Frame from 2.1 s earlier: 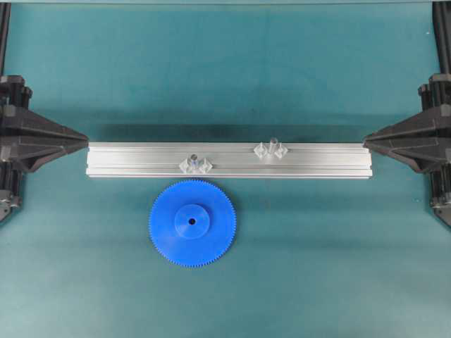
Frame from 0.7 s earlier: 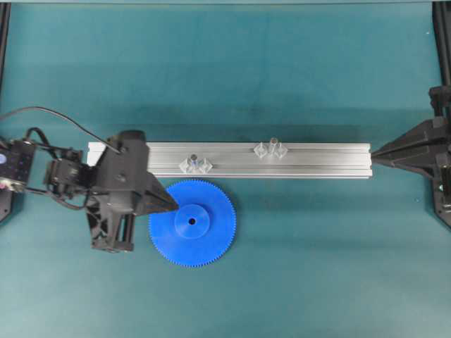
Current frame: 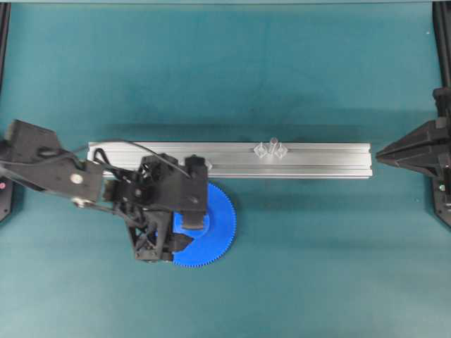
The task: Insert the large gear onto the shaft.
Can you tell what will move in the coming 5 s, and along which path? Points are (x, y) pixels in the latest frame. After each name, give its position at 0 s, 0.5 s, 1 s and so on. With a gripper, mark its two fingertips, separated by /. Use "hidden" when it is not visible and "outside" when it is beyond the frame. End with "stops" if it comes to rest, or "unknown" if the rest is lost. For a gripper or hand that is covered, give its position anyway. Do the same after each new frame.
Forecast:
large blue gear: (192, 223) (192, 223) (192, 223) (192, 223) (192, 222) (194, 221) (199, 219) (238, 194) (257, 166) (268, 151) (273, 144)
left gripper: (193, 197)/(192, 240) (195, 197)/(192, 245) (195, 200)/(193, 242) (195, 204)/(192, 239) (195, 204)/(192, 239) (196, 203)/(192, 238) (204, 201)/(197, 236) (242, 176)/(232, 211) (262, 147)/(252, 182) (273, 133)/(263, 168) (277, 125)/(268, 160)

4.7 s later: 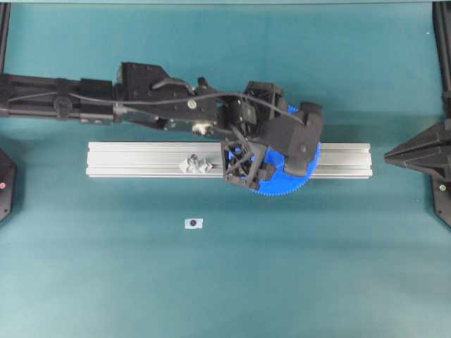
large blue gear: (273, 149) (272, 139) (272, 140) (272, 141) (273, 141) (273, 142) (273, 142) (273, 142) (273, 144) (272, 148) (272, 148)
left gripper: (278, 131)/(268, 166) (276, 121)/(268, 156) (276, 122)/(269, 157) (276, 123)/(270, 158) (276, 124)/(271, 159) (276, 124)/(272, 160) (276, 123)/(272, 160) (277, 120)/(273, 157) (278, 115)/(274, 154) (277, 108)/(272, 150) (263, 102)/(257, 145)

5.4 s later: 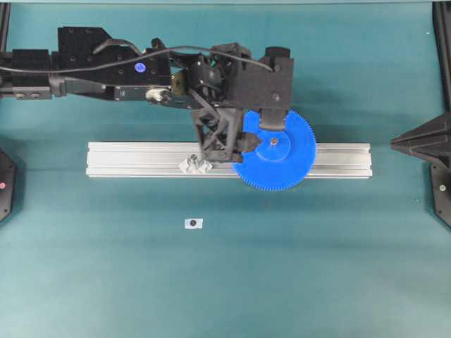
left gripper: (262, 98)/(258, 142) (269, 111)/(265, 141) (276, 124)/(273, 141) (273, 122)/(272, 128) (273, 118)/(273, 123) (271, 120)/(270, 126) (263, 135)/(262, 140) (237, 127)/(236, 133) (203, 127)/(203, 132) (186, 136)/(186, 141) (173, 140)/(173, 145)

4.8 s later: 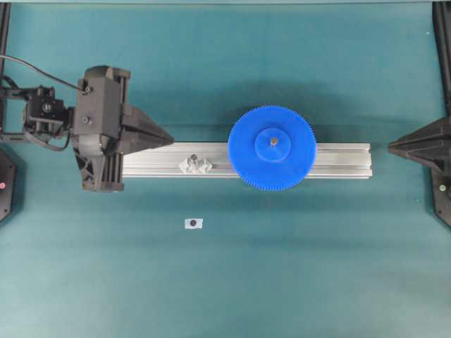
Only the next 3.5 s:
left gripper: (174, 139)/(174, 143) (170, 143)/(170, 148) (166, 146)/(166, 150) (159, 145)/(159, 150) (150, 146)/(150, 150) (139, 146)/(139, 150) (132, 146)/(132, 151) (131, 146)/(131, 151)

